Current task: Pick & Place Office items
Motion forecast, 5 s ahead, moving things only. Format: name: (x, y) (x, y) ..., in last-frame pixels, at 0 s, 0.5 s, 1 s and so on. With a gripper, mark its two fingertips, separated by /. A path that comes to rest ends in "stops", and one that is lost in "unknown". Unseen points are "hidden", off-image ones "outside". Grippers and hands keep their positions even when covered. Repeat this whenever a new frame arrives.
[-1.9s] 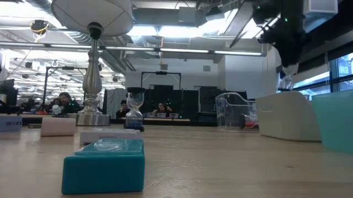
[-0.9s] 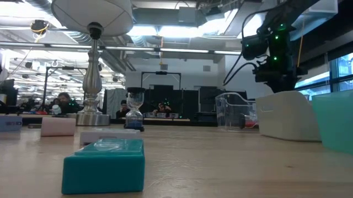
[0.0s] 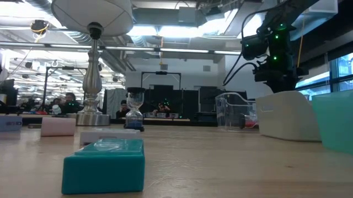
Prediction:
robot's left gripper: outside outside outside outside outside (141, 16)/(152, 4) (139, 67)/(146, 61) (153, 72)/(156, 72) (139, 83)/(141, 85) (130, 94)/(132, 97) (134, 96)/(136, 97)
robot's right gripper: (280, 104)/(289, 101) (279, 104)/(288, 101) (277, 104)/(289, 101) (278, 92)/(290, 89) (248, 57)/(259, 60) (230, 45)/(239, 51) (228, 43)/(238, 50) (228, 42)/(237, 49) (224, 51)/(234, 56) (219, 56)/(230, 62) (216, 54)/(227, 60)

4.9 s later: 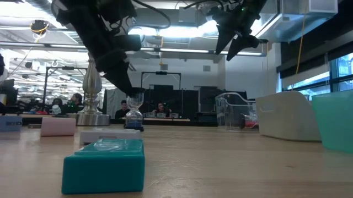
hourglass with dark caps: (135, 109) (138, 107) (141, 105) (167, 21) hidden hidden hidden hidden hidden hidden hidden
robot's left gripper: (132, 95)/(134, 97) (140, 96)/(142, 97) (144, 89)/(147, 90) (155, 12)/(162, 6) outside outside outside outside outside outside outside
robot's right gripper: (216, 54)/(227, 60) (216, 54)/(227, 60) (217, 54)/(227, 60) (190, 16)/(196, 35) outside outside outside outside outside outside outside

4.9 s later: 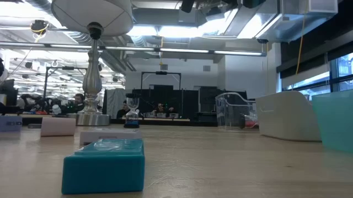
hourglass with dark caps: hidden (172, 1) (193, 31) (220, 68) (237, 94) (236, 105) (234, 108) (231, 112) stops
robot's left gripper: outside outside (141, 5)/(152, 1) (136, 13)/(147, 10) (138, 13)/(149, 9) (150, 6)/outside (154, 13)/outside (155, 13)/outside (154, 14)/outside (153, 22)/(159, 8) (147, 46)/(152, 35)
robot's right gripper: outside outside (198, 53)/(204, 64) (237, 75)/(245, 77) (231, 89)/(240, 90) (231, 102)/(239, 101) (227, 103)/(236, 102) (225, 108)/(234, 107) (223, 108)/(235, 108) (224, 96)/(237, 96) (222, 83)/(235, 85)

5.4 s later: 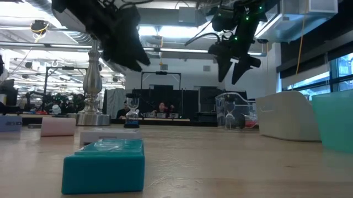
hourglass with blue sand: (132, 111) (132, 111) (132, 111) (132, 111) (132, 111) (134, 111) (147, 92) hidden hidden hidden hidden
robot's left gripper: (142, 72)/(151, 67) (129, 67)/(144, 64) (129, 84)/(146, 79) (124, 92)/(142, 85) (127, 102)/(145, 97) (133, 105)/(148, 102) (144, 97)/(155, 93) (158, 36)/(165, 26) outside outside outside
robot's right gripper: (220, 82)/(232, 84) (220, 82)/(232, 84) (221, 82)/(232, 84) (221, 83)/(233, 84) (221, 83)/(232, 84) (221, 83)/(232, 84) (221, 83)/(232, 84) (194, 42)/(200, 62) outside outside outside

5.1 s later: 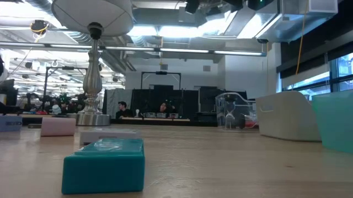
hourglass with blue sand: hidden hidden hidden hidden (179, 11) (214, 54) (246, 71) (243, 88) (241, 105) (242, 109) (239, 112)
robot's left gripper: outside outside outside outside outside (120, 8)/(136, 8) (119, 10)/(135, 11) stops
robot's right gripper: outside outside outside outside (181, 7)/(180, 21) (215, 44)/(222, 53) (242, 62)/(251, 64) (243, 84)/(251, 83) (237, 96)/(245, 93) (239, 104)/(247, 101) (232, 105)/(241, 103)

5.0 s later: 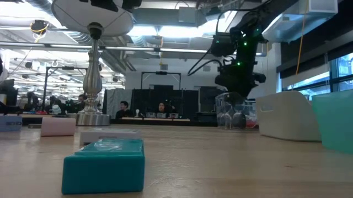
pink box: (58, 127) (58, 127) (58, 127) (58, 127) (58, 127) (58, 127) (58, 127) (58, 127) (60, 125) (91, 97) (133, 57)
robot's left gripper: (119, 11)/(135, 12) (119, 10)/(135, 12) (135, 6)/(149, 0) (150, 25)/(162, 11) (182, 37)/(193, 19) (112, 73)/(120, 66) (60, 102)/(65, 104) (58, 127)/(62, 132) (57, 136)/(60, 139) (91, 112)/(95, 112) (156, 36)/(163, 32)
robot's right gripper: (232, 105)/(241, 103) (230, 105)/(242, 103) (233, 81)/(246, 81) (239, 33)/(249, 43) (238, 18)/(247, 32) (226, 8)/(238, 28) (220, 21)/(233, 39) (220, 22)/(232, 40) (219, 21)/(232, 39) (217, 20)/(231, 39) outside/(215, 18)

